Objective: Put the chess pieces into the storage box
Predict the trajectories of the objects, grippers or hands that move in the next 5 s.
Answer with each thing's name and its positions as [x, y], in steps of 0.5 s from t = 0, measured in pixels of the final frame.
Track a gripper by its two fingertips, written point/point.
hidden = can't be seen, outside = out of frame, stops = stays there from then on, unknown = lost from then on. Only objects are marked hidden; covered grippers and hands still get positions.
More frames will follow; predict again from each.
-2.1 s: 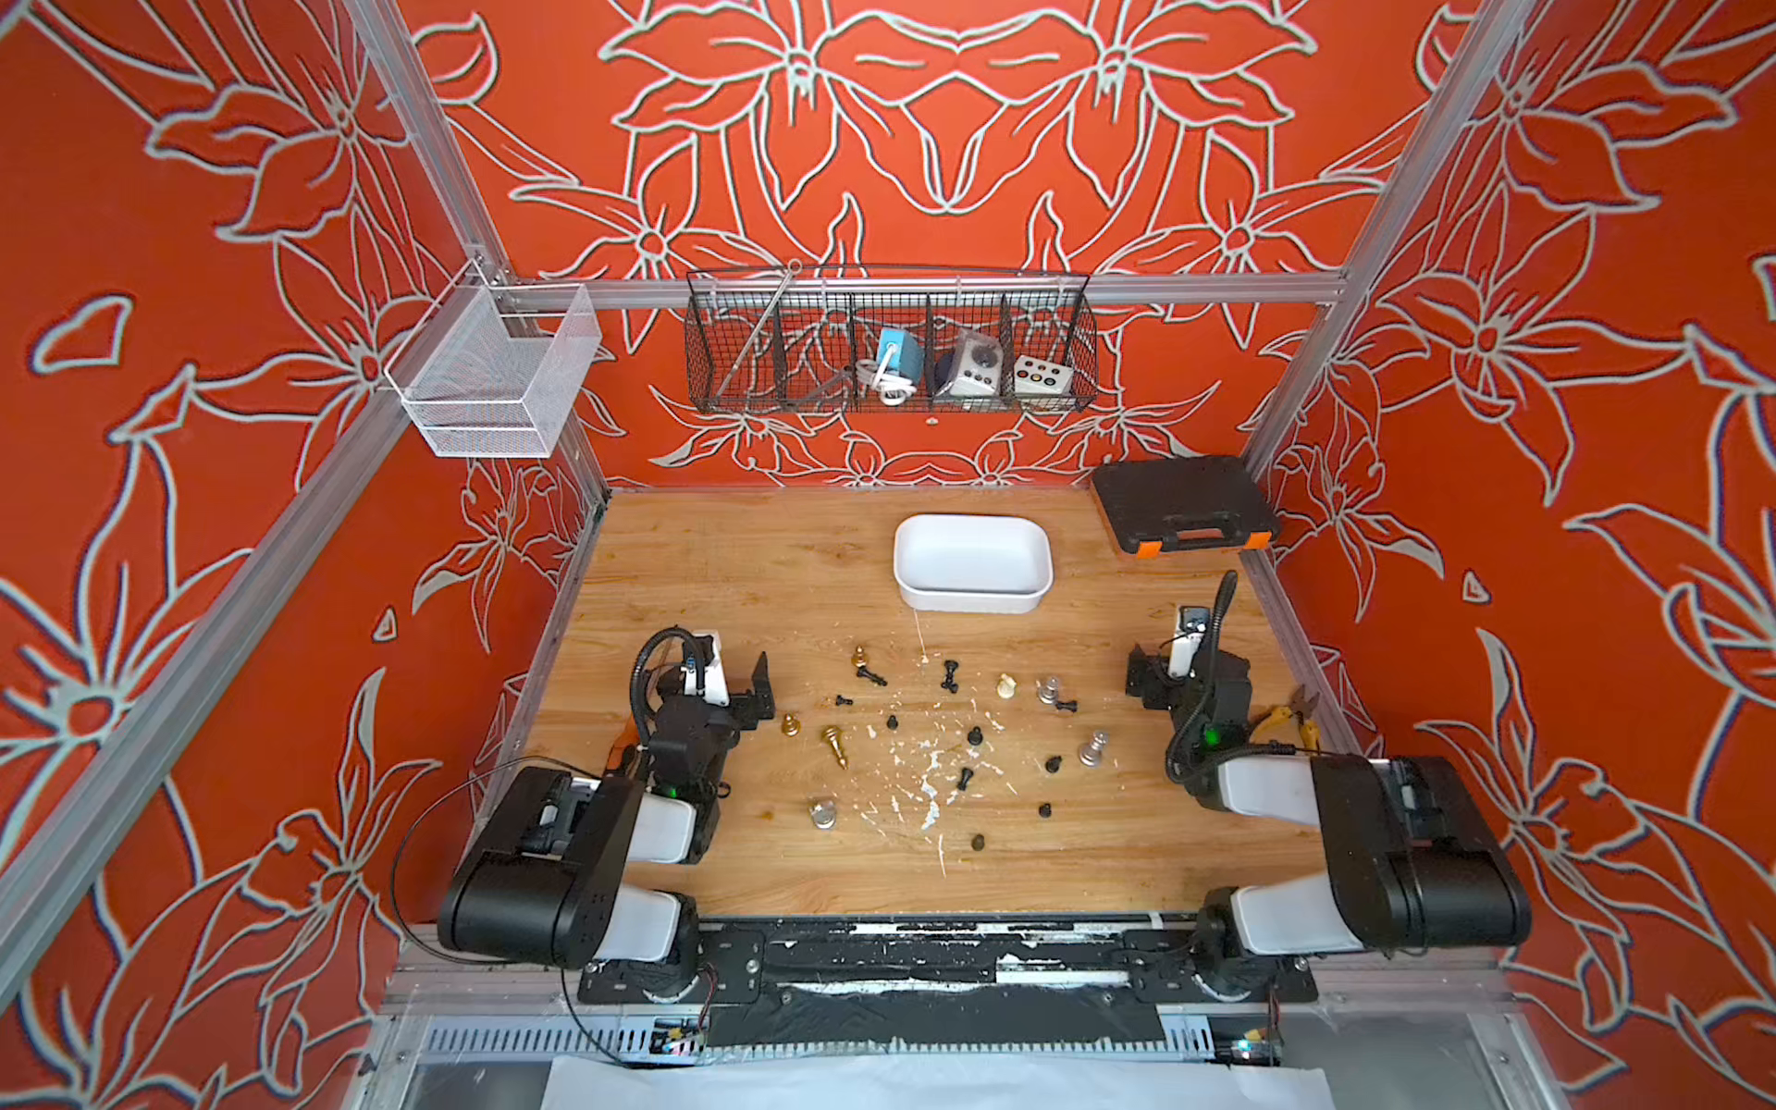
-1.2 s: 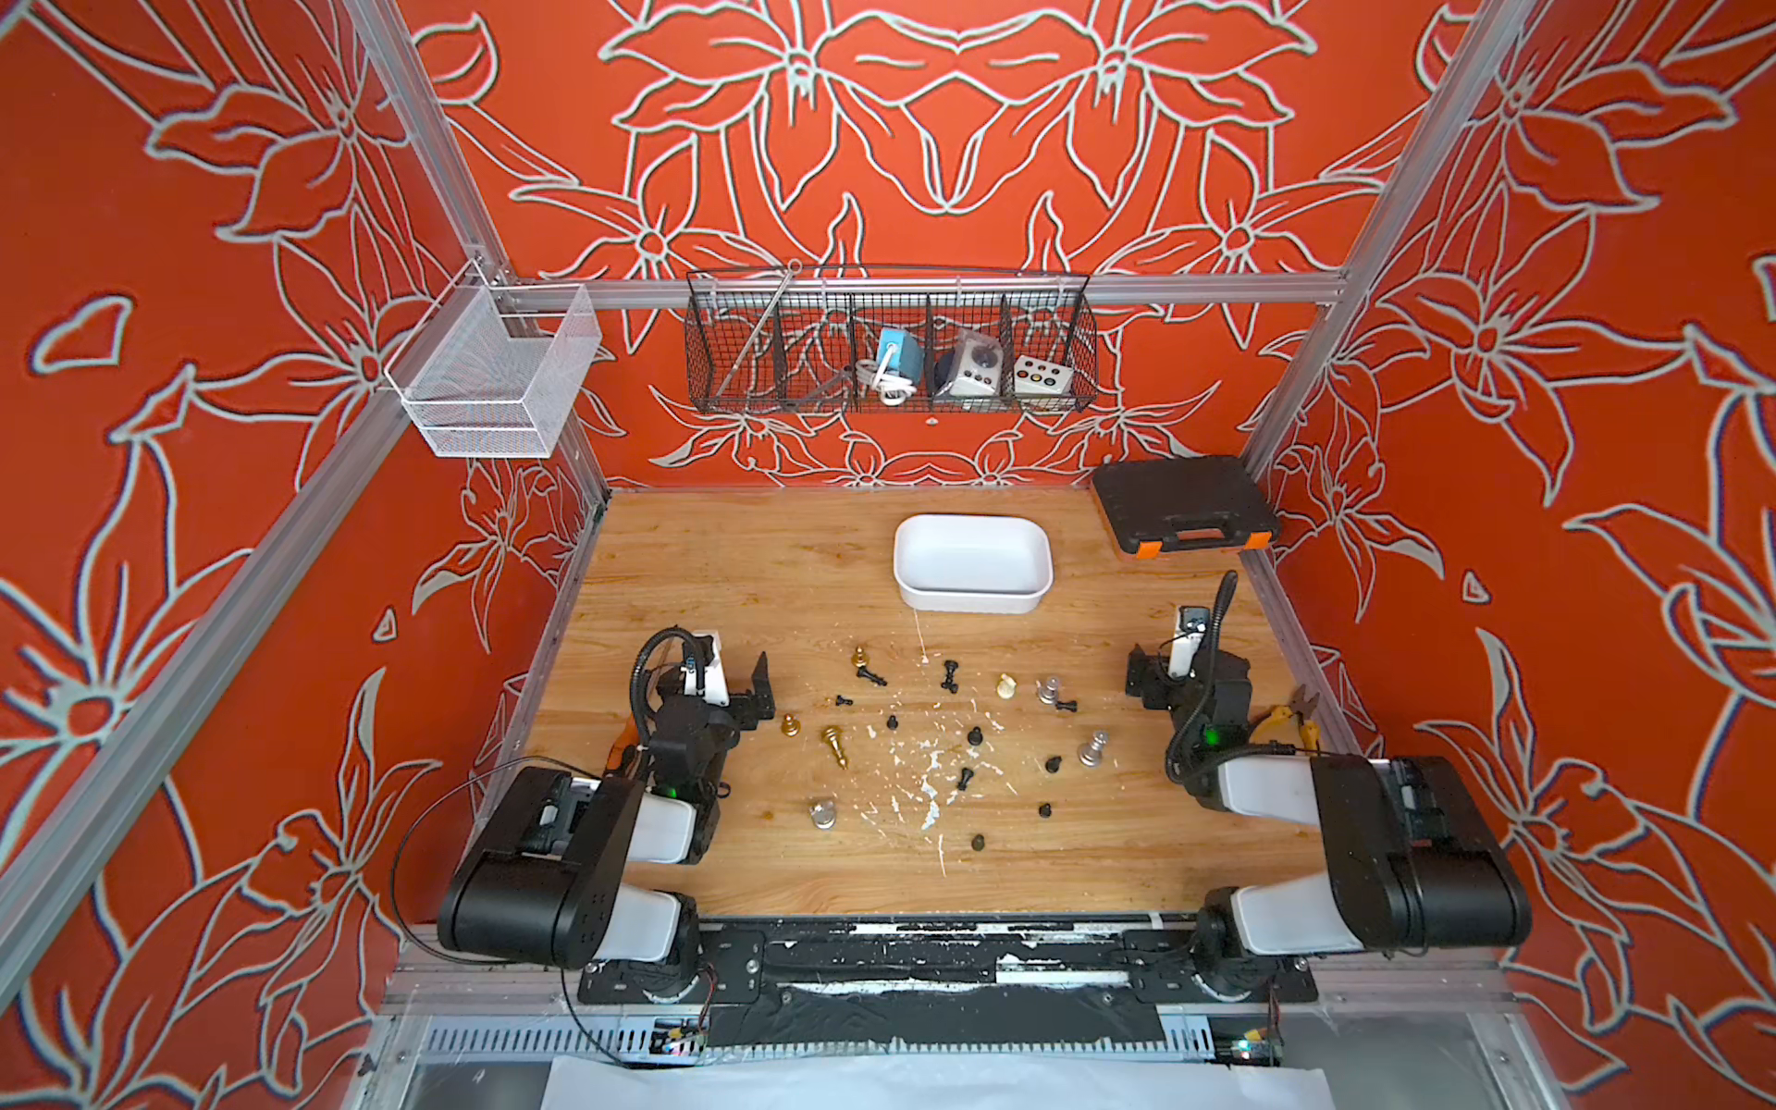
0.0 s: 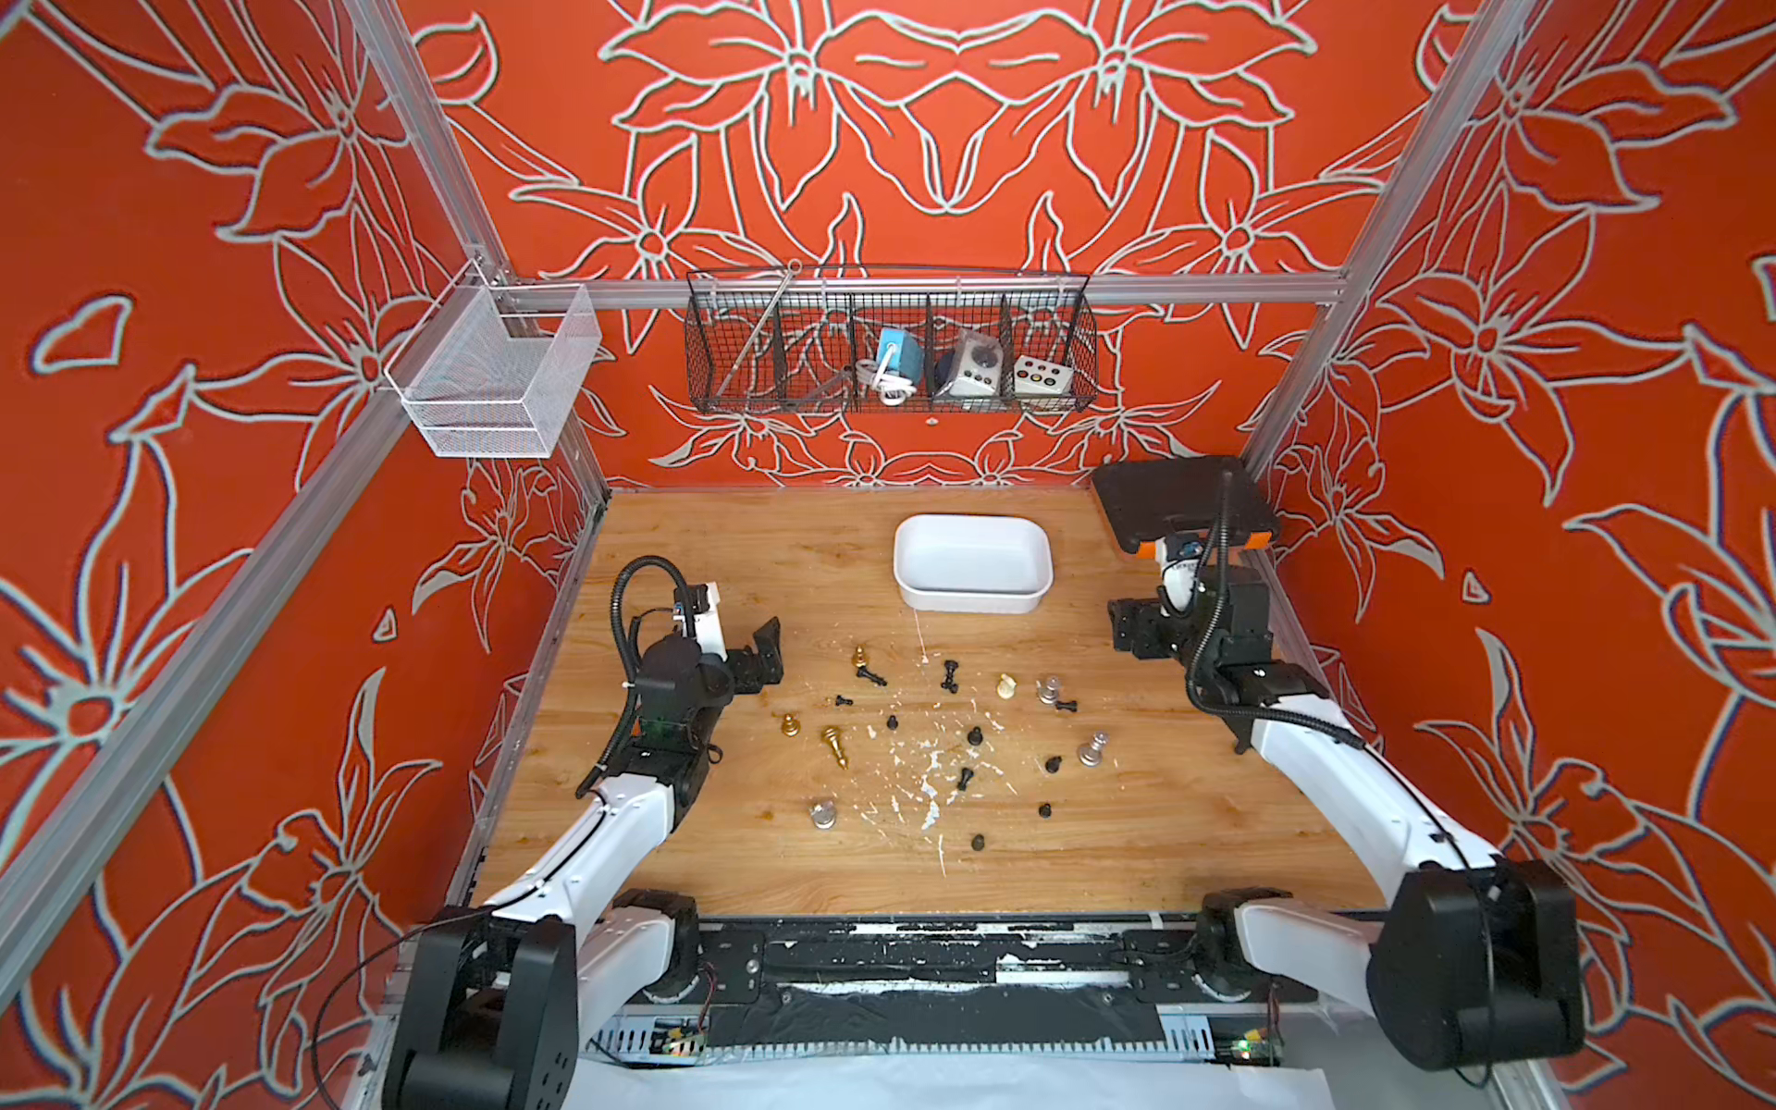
silver chess piece: [1049, 688] [1049, 688] [1049, 688] [1049, 688] [1048, 686] [1043, 661] [1038, 622] hidden hidden hidden hidden
robot's left gripper: [712, 625]/[775, 622] [755, 650]/[811, 655] [773, 652]/[824, 662] [773, 653]/[825, 663] [773, 654]/[825, 663] [773, 655]/[825, 664] [776, 657]/[826, 665] [777, 659]/[827, 666] stops
robot's right gripper: [1110, 605]/[1169, 601] [1063, 677]/[1104, 671] [1046, 680]/[1076, 675] [1041, 686]/[1061, 682] [1048, 686]/[1058, 684] [1044, 664]/[1055, 662] [1029, 578]/[1039, 575] [1006, 553]/[1015, 551] [1000, 554]/[1010, 553] [999, 564]/[1009, 563] [996, 568]/[1013, 567]

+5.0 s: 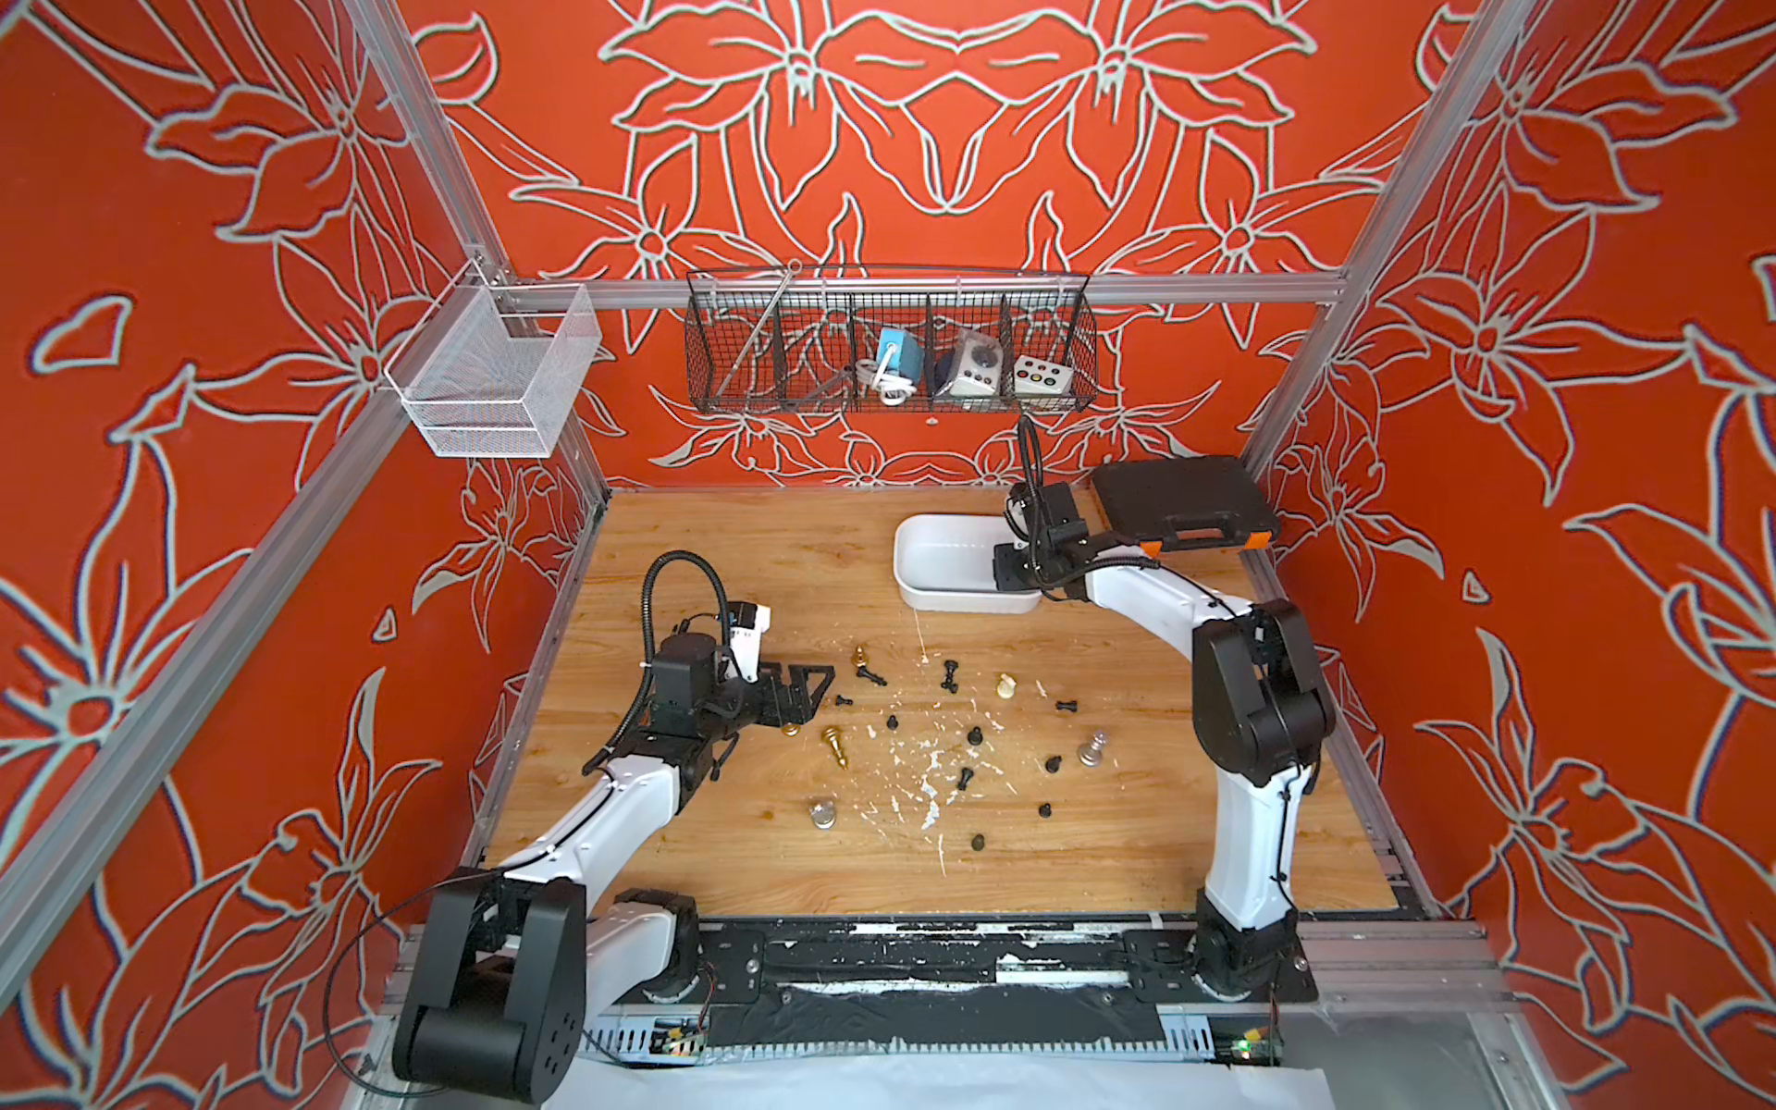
robot's left gripper: [784, 669]/[832, 674] [780, 678]/[827, 680] [771, 687]/[814, 686] [764, 704]/[808, 702] [773, 718]/[806, 715] [776, 718]/[800, 716] [784, 718]/[797, 717] [789, 717]/[795, 716] [818, 647]/[823, 647] [922, 569]/[927, 569] [947, 558]/[951, 558]
robot's right gripper: [997, 568]/[1013, 567] [995, 565]/[1015, 564] [1001, 557]/[1020, 555] [1032, 584]/[1053, 581] [1046, 604]/[1067, 601] [1058, 614]/[1079, 612] [1062, 617]/[1083, 615] [1065, 617]/[1084, 615] [1065, 614]/[1084, 613] [1075, 620]/[1094, 619] [1077, 627]/[1096, 626]

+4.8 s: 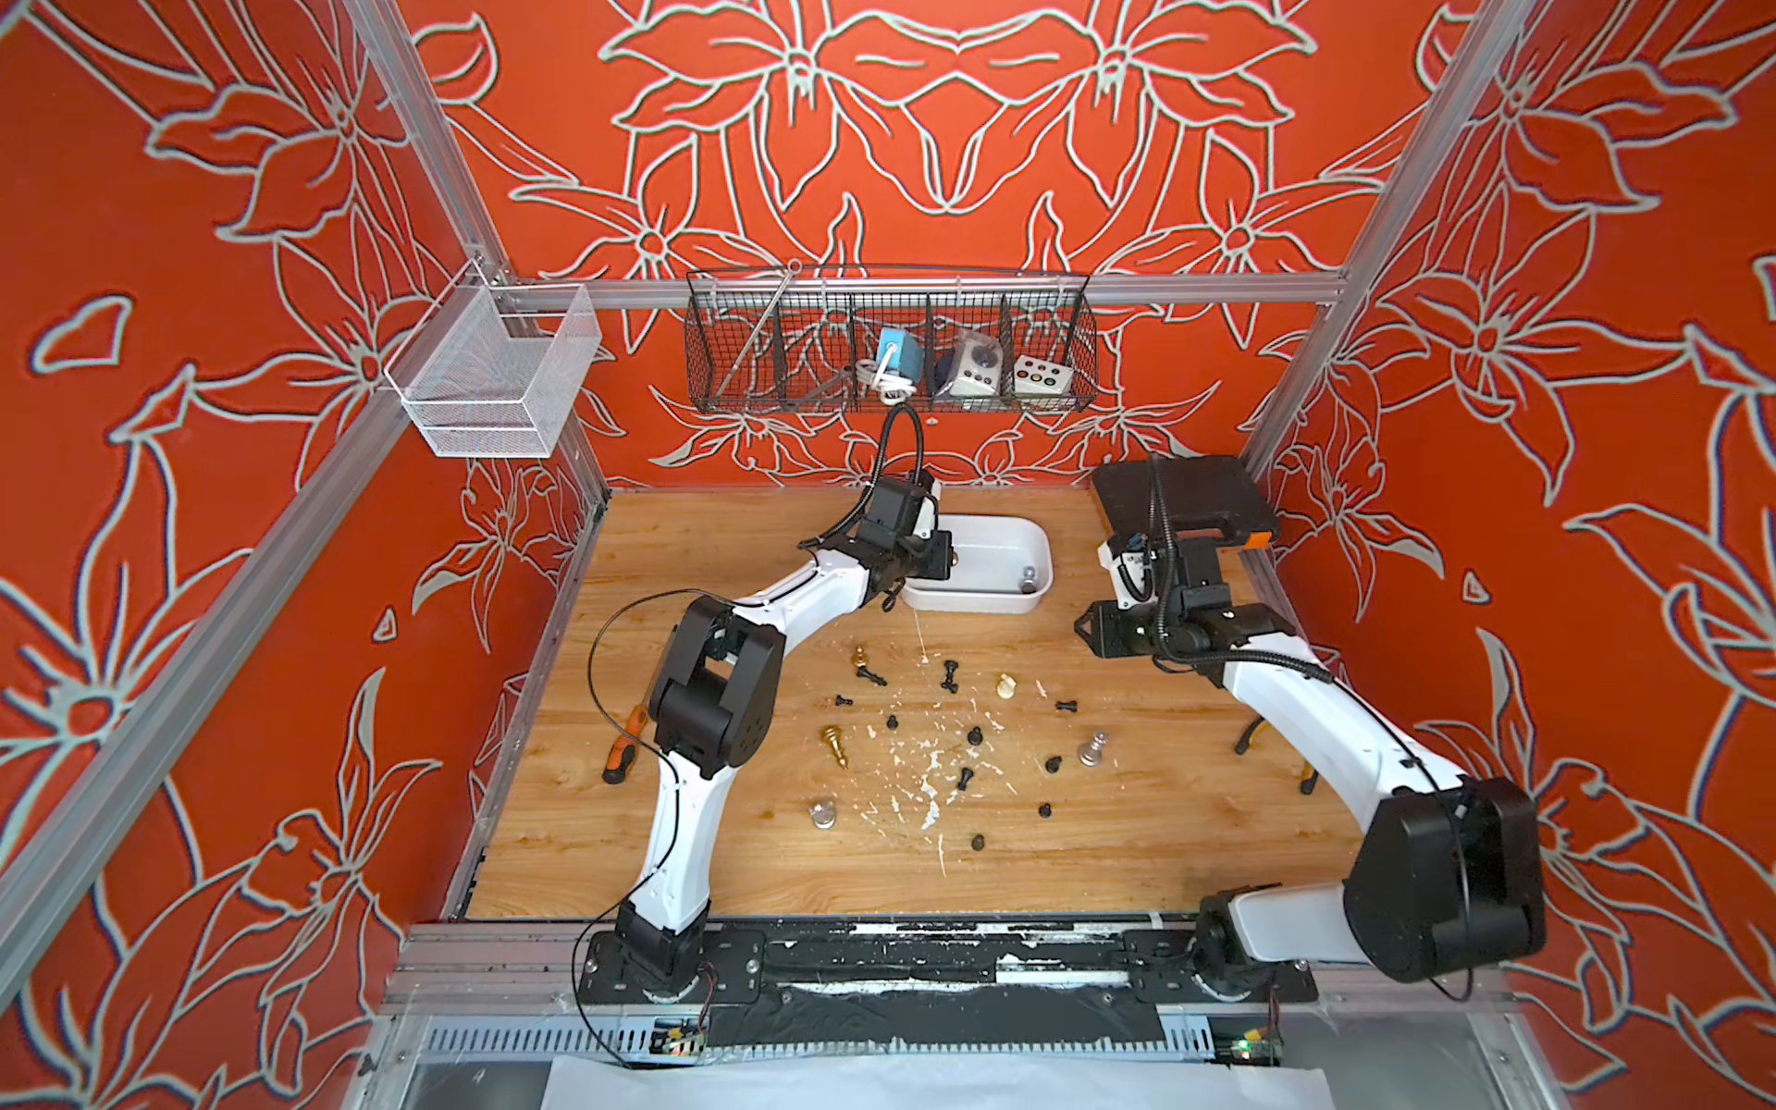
robot's left gripper: [947, 551]/[951, 551] [934, 564]/[939, 564] [915, 564]/[928, 565] [915, 553]/[930, 553] [902, 544]/[919, 545] [863, 587]/[881, 588] [844, 635]/[863, 635] [839, 649]/[859, 649] stops
robot's right gripper: [1077, 626]/[1096, 625] [1077, 620]/[1096, 619] [1077, 618]/[1096, 617] [1076, 619]/[1096, 617] [1074, 621]/[1094, 620] [1052, 642]/[1070, 639] [1021, 671]/[1038, 667] [1005, 687]/[1022, 682] [999, 685]/[1014, 680] stops

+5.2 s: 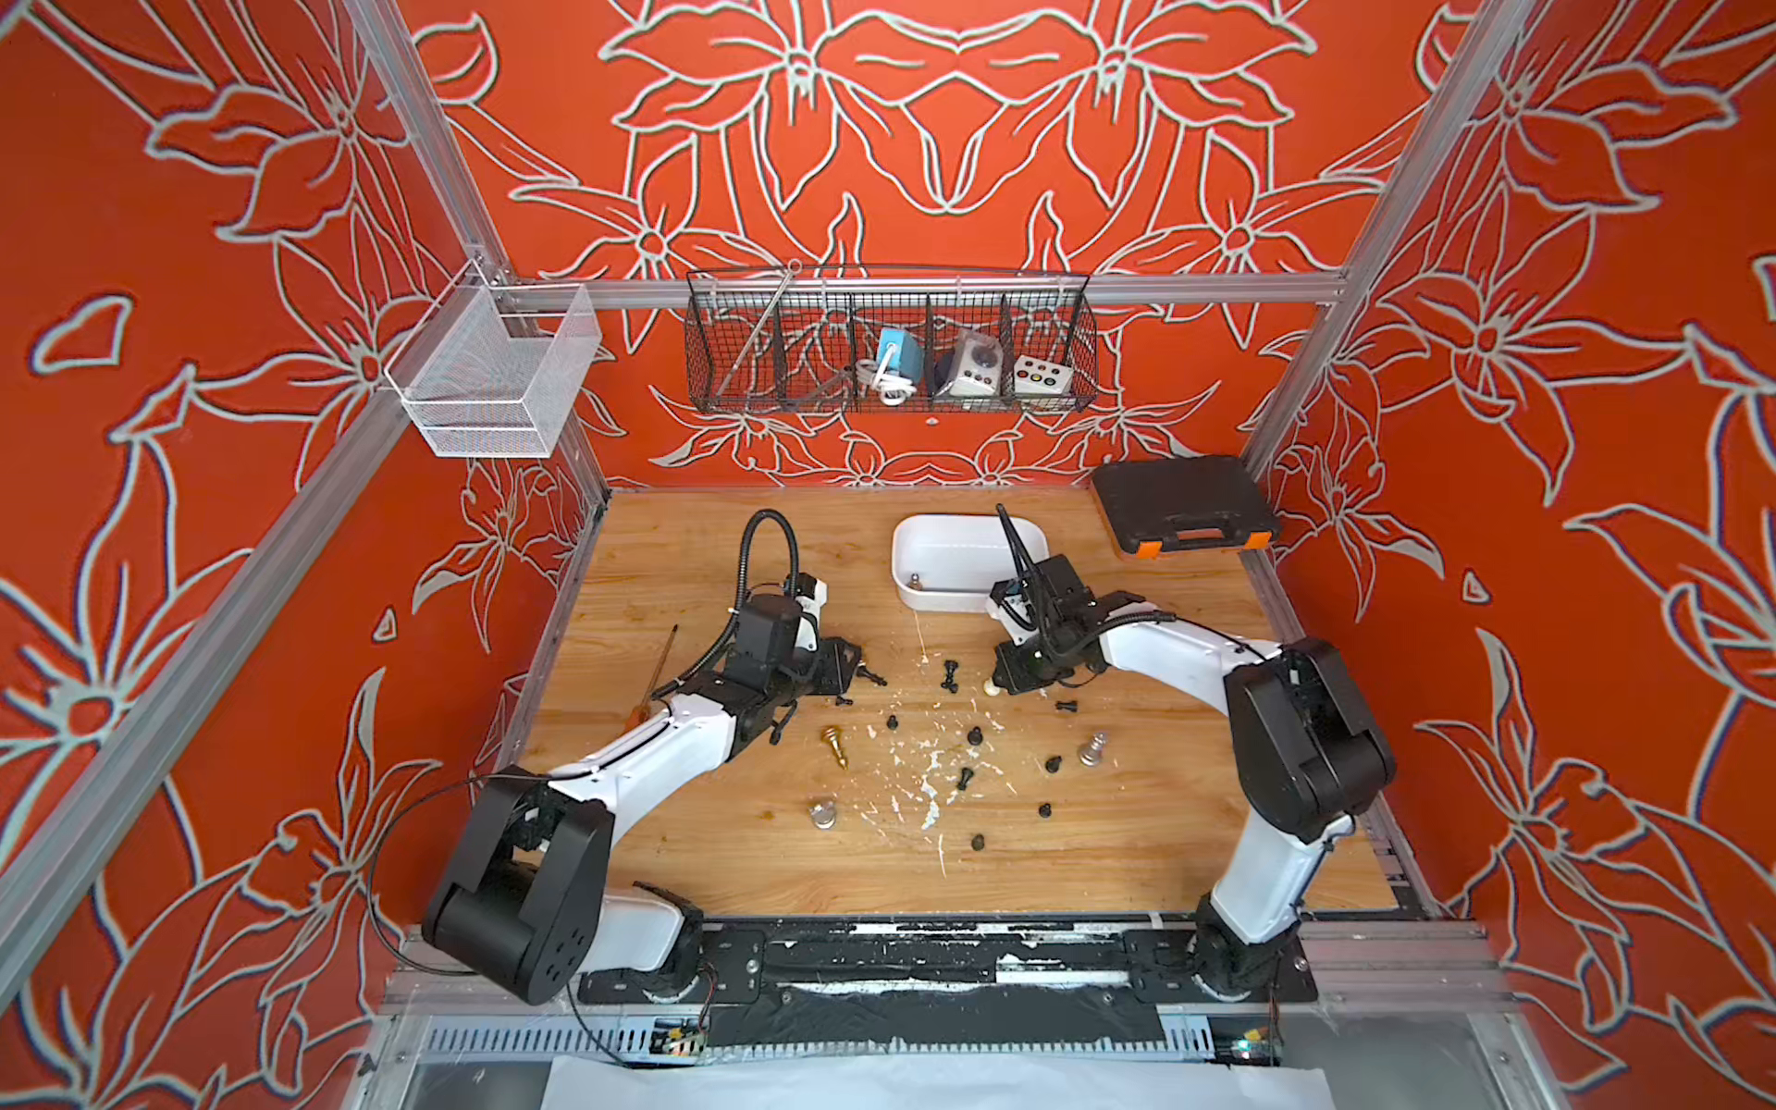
cream chess knight: [993, 683] [975, 626] [956, 574] [948, 565] [955, 573] stops
robot's right gripper: [995, 682]/[999, 680] [973, 613]/[978, 611] [958, 574]/[963, 574] [951, 555]/[955, 556] [949, 558]/[956, 560] [947, 564]/[961, 567] [949, 548]/[963, 551] [962, 556]/[977, 558] [993, 637]/[1009, 637] [1007, 663]/[1023, 662] [1007, 662]/[1023, 661]

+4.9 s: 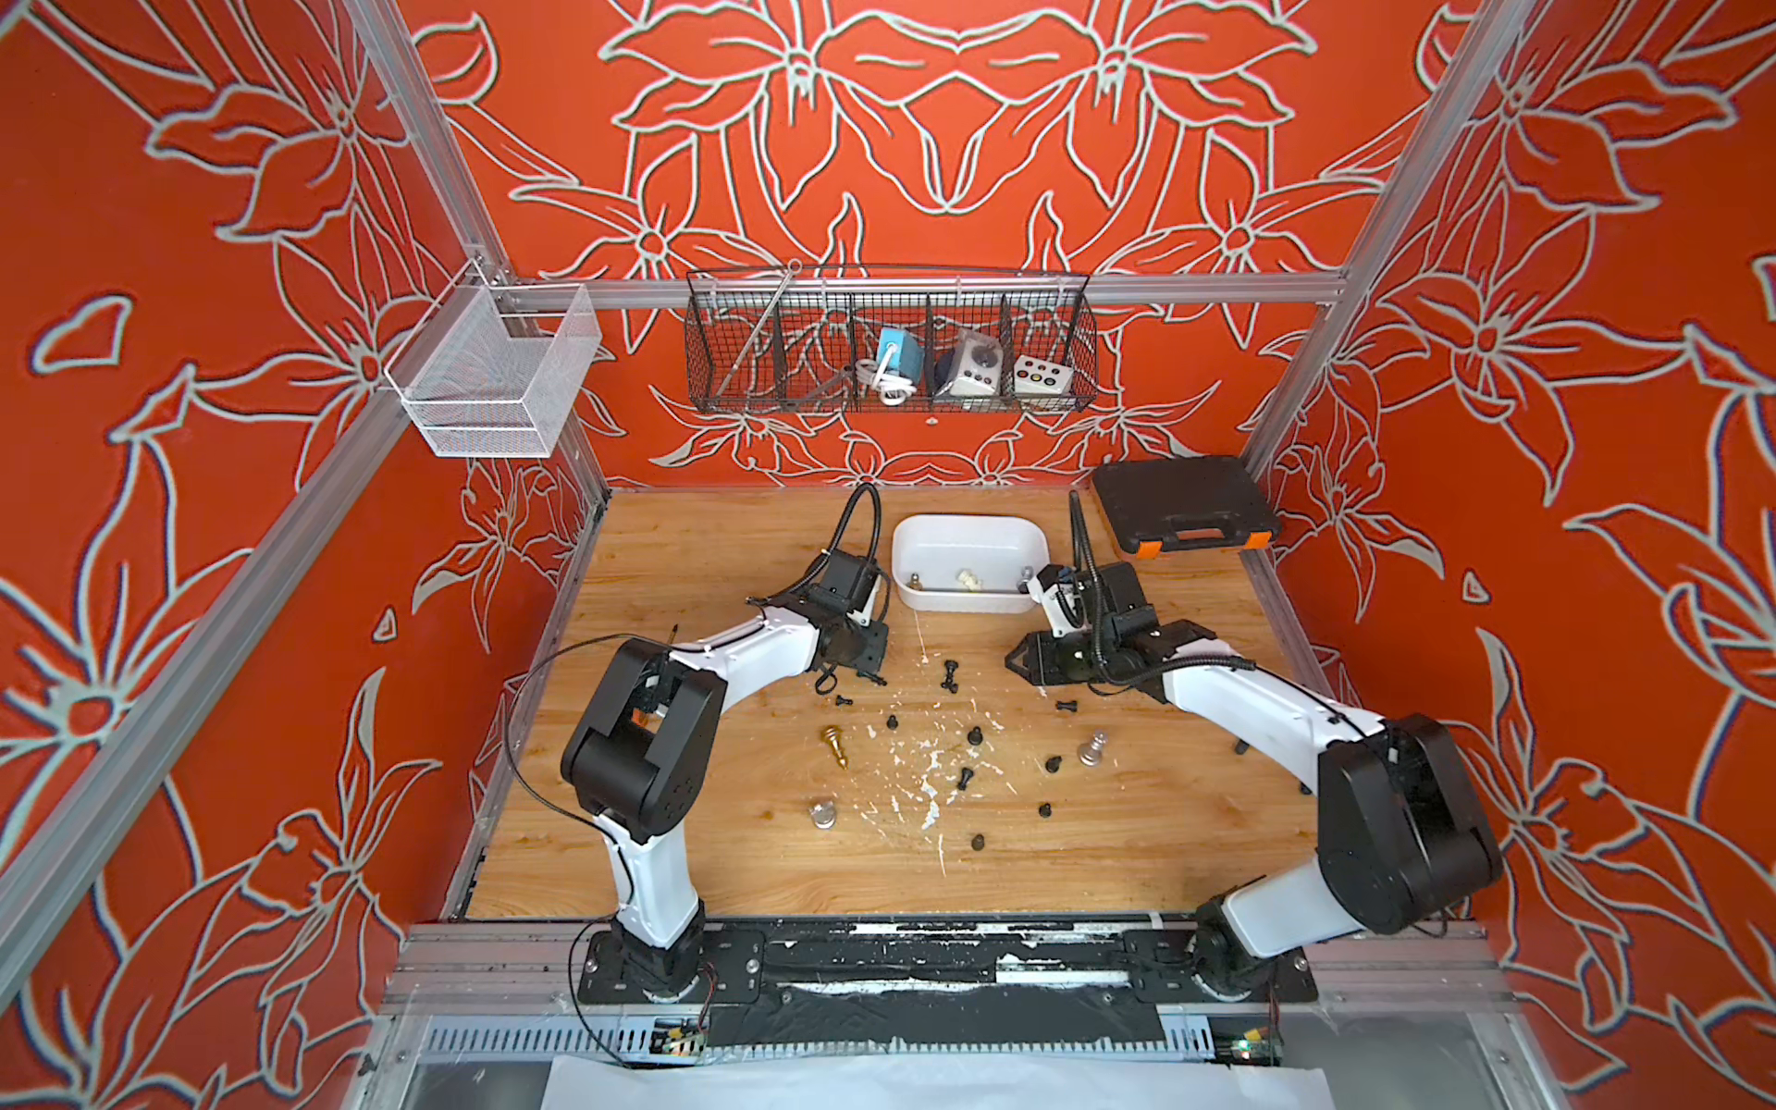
robot's left gripper: [854, 643]/[877, 648] [856, 644]/[872, 648] [859, 647]/[868, 650] [860, 647]/[866, 649] [878, 605]/[883, 606] [909, 552]/[914, 553] [927, 535]/[933, 536] [928, 548]/[933, 549] stops

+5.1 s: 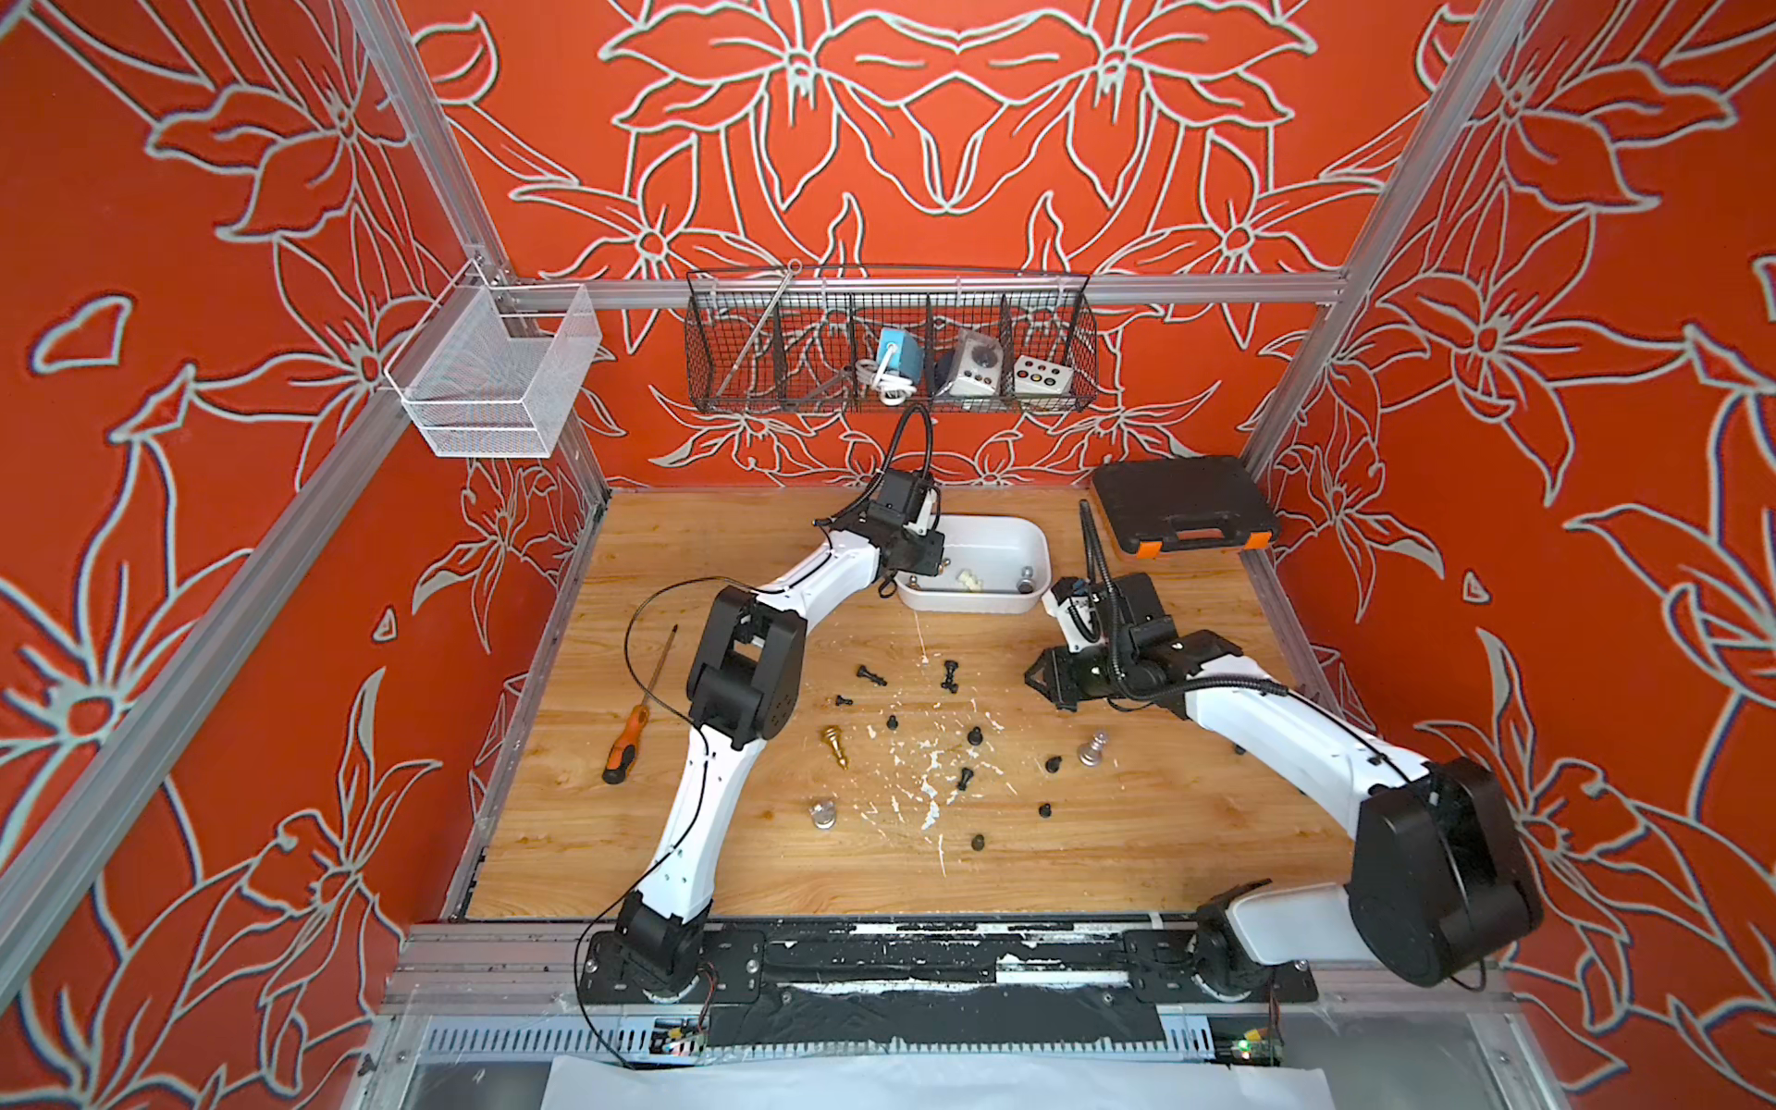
black chess piece: [974, 735] [974, 735] [974, 735] [974, 735] [974, 735] [974, 735] [974, 735] [974, 735] [973, 734] [969, 702] [960, 602]
robot's left gripper: [924, 550]/[933, 552] [927, 536]/[937, 538] [919, 538]/[931, 540] [895, 586]/[907, 588] [865, 636]/[878, 637] [846, 666]/[860, 666] stops
robot's right gripper: [1027, 678]/[1043, 677] [1027, 679]/[1043, 677] [1035, 689]/[1052, 687] [1047, 702]/[1064, 700] [1018, 706]/[1034, 702] [973, 721]/[992, 713] [968, 734]/[984, 727] [967, 734]/[978, 729] [972, 735]/[979, 732] [968, 705]/[974, 702] [961, 586]/[967, 585]

